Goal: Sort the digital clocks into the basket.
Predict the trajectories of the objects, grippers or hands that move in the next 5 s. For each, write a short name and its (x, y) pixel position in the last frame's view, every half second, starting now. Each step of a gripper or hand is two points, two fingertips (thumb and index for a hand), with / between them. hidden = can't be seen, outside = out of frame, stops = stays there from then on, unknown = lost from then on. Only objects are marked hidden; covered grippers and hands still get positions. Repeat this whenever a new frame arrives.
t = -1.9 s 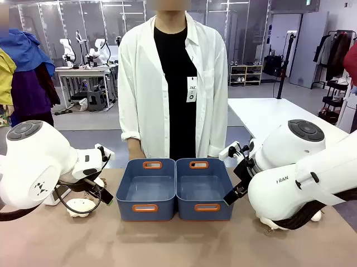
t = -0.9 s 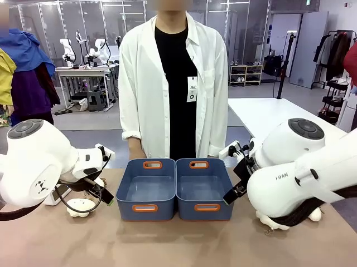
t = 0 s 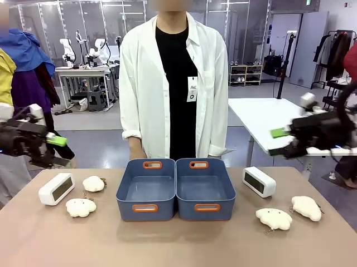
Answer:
white plush keychain: (306, 208) (306, 208) (306, 208) (306, 208) (306, 208) (304, 203) (275, 157) (202, 167) (200, 189) (199, 192) (199, 192)
hand on the left: (147, 163)/(141, 171) (148, 163)/(142, 171) (150, 164)/(144, 172) (156, 162)/(151, 170) (158, 158)/(154, 167) (160, 157)/(155, 166) (160, 158)/(155, 167) (153, 157)/(150, 166) (149, 156)/(146, 165) (159, 158)/(154, 167) (167, 161)/(162, 169)
hand on the right: outside outside (216, 169)/(220, 176) (271, 144)/(276, 154) (286, 194)/(309, 203) (291, 200)/(308, 212) (266, 154)/(282, 166) (197, 161)/(202, 171) (192, 184)/(196, 196) (189, 154)/(189, 163) (216, 162)/(219, 169)
robot's left gripper: (65, 145)/(69, 163) outside outside outside outside outside outside outside (16, 144)/outside (42, 159)/(21, 161) (53, 172)/(32, 174)
robot's right gripper: (268, 154)/(271, 135) (350, 163)/(354, 140) outside stops

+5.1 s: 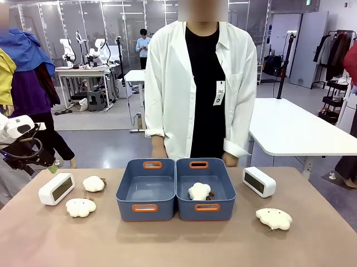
white digital clock: (57, 189) (57, 189) (57, 189) (57, 189) (54, 189) (48, 187) hidden hidden hidden hidden hidden
white plush keychain: (94, 184) (94, 184) (94, 184) (94, 184) (94, 184) (94, 184) (94, 184) (124, 170) (153, 157) (184, 151) (210, 171)
hand on the left: (168, 161)/(163, 170) (165, 161)/(159, 170) (151, 159)/(147, 167) (148, 162)/(142, 170) (143, 156)/(137, 166) (115, 152)/(113, 162) (89, 164)/(65, 173) (122, 154)/(106, 166) (156, 144)/(147, 159) (188, 142)/(187, 158) (209, 163)/(216, 173)
hand on the right: (223, 166)/(226, 173) (225, 168)/(229, 175) outside (204, 168)/(209, 176) outside outside (204, 168)/(209, 176) (207, 167)/(211, 174) (210, 165)/(214, 173) (213, 164)/(217, 171) (217, 162)/(221, 169)
robot's left gripper: (53, 172)/(33, 174) (54, 174)/(33, 174) (61, 188)/(39, 186) (59, 195)/(50, 195) (53, 194)/(51, 194) (50, 193)/(38, 192) outside outside outside outside outside

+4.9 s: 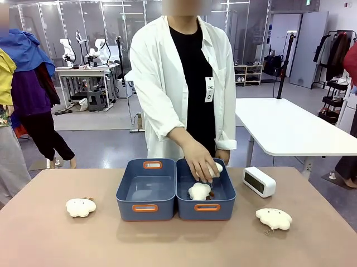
white digital clock: hidden hidden hidden hidden (95, 145) (108, 153) (128, 167) (141, 177) (141, 181) (142, 186) (142, 186)
white plush keychain: (210, 170) (207, 176) (205, 180) stops
hand on the left: (211, 165)/(218, 176) (204, 152)/(207, 160) (182, 149)/(181, 155) (158, 157)/(154, 164) (164, 160)/(158, 167) outside outside outside outside outside outside
hand on the right: (216, 162)/(220, 169) (219, 162)/(223, 168) (224, 164)/(227, 171) (226, 167)/(230, 174) (224, 166)/(228, 173) (219, 166)/(223, 174) (210, 167)/(214, 175) (205, 168)/(209, 176) stops
robot's left gripper: outside outside outside outside (70, 137)/(60, 142) (127, 159)/(114, 162) (145, 173)/(132, 175) (149, 181)/(137, 182) (153, 182)/(133, 183) stops

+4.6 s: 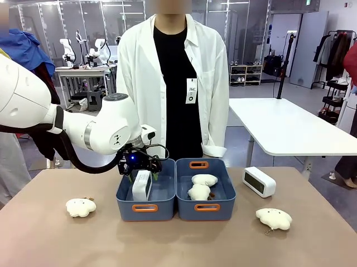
white plush keychain: (274, 219) (274, 219) (274, 219) (274, 219) (274, 219) (274, 219) (274, 219) (274, 219) (273, 219) (259, 212) (235, 199)
hand on the left: outside outside (144, 162)/(138, 171) (146, 162)/(140, 171) (147, 163)/(141, 171) (148, 163)/(142, 172) (149, 164)/(143, 172) (149, 162)/(144, 170) (148, 159)/(145, 167) (147, 158)/(144, 166) (145, 159)/(141, 167)
hand on the right: (204, 167)/(208, 175) (204, 167)/(208, 175) (204, 167)/(208, 175) (204, 167)/(208, 175) (205, 167)/(209, 175) (206, 166)/(211, 173) (217, 155)/(217, 164) (233, 167)/(238, 179) (247, 199)/(264, 214) (240, 207)/(258, 222) (217, 198)/(231, 211)
robot's left gripper: (156, 179)/(133, 180) (155, 180)/(133, 181) (150, 160)/(128, 168) (78, 152)/(66, 170) outside outside stops

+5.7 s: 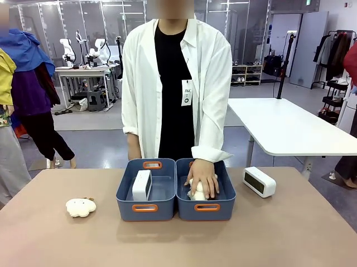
white digital clock: (259, 182) (259, 182) (259, 182) (259, 182) (259, 182) (259, 182) (259, 182) (259, 182) (259, 182) (258, 173) (253, 152)
white plush keychain: (81, 207) (81, 207) (81, 207) (81, 207) (81, 207) (81, 207) (81, 207) (81, 207) (81, 207) (91, 197) (108, 172)
hand on the left: (142, 160)/(138, 168) (155, 160)/(150, 168) (168, 161)/(162, 169) (169, 162)/(163, 170) (160, 161)/(155, 169) (145, 162)/(140, 170) (129, 165)/(124, 173) (113, 179)/(101, 188) (96, 196)/(76, 206) (105, 193)/(91, 209) (115, 162)/(101, 184)
hand on the right: (185, 185)/(192, 195) (208, 172)/(212, 180) (230, 159)/(232, 165) (224, 166)/(227, 173) (225, 169)/(229, 176) outside outside outside (198, 165)/(202, 172) (201, 165)/(205, 173) (205, 167)/(209, 175)
robot's right gripper: outside outside outside/(342, 134) (311, 161)/(294, 164) (308, 162)/(292, 165) (292, 162)/(274, 166) (276, 168)/(257, 172) (271, 177)/(252, 181) (266, 187)/(254, 190) (262, 187)/(259, 188) (253, 157)/(245, 157)

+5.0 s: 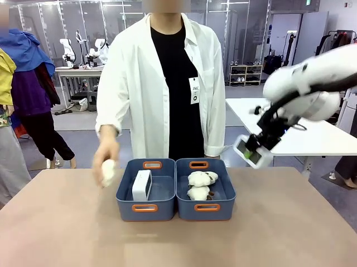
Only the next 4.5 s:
white digital clock: (253, 152) (262, 139) (336, 157) (350, 161) (346, 161) (269, 140) (194, 138) (165, 150) (161, 158) (164, 167)
white plush keychain: (108, 172) (184, 136) (211, 181) (215, 195) stops
hand on the left: (115, 162)/(101, 184) (186, 123)/(188, 140) (215, 162)/(220, 176) (198, 162)/(199, 171) (171, 147)/(167, 151) (155, 157)/(151, 165) (153, 160)/(150, 167) (146, 160)/(142, 168) (138, 160)/(132, 168) (139, 161)/(133, 169)
hand on the right: (205, 167)/(209, 175) (212, 165)/(216, 173) (216, 163)/(221, 170) (221, 165)/(225, 172) (226, 169)/(230, 176) (224, 168)/(228, 175) (223, 165)/(226, 172) (214, 165)/(218, 172) (201, 166)/(205, 174) outside
robot's right gripper: (253, 157)/(245, 157) (250, 146)/(243, 144) (355, 171)/outside outside (341, 170)/(354, 174) (261, 143)/(265, 151) (193, 140)/(190, 149) (168, 153)/(161, 159) (161, 161)/(149, 164) (170, 170)/(157, 171)

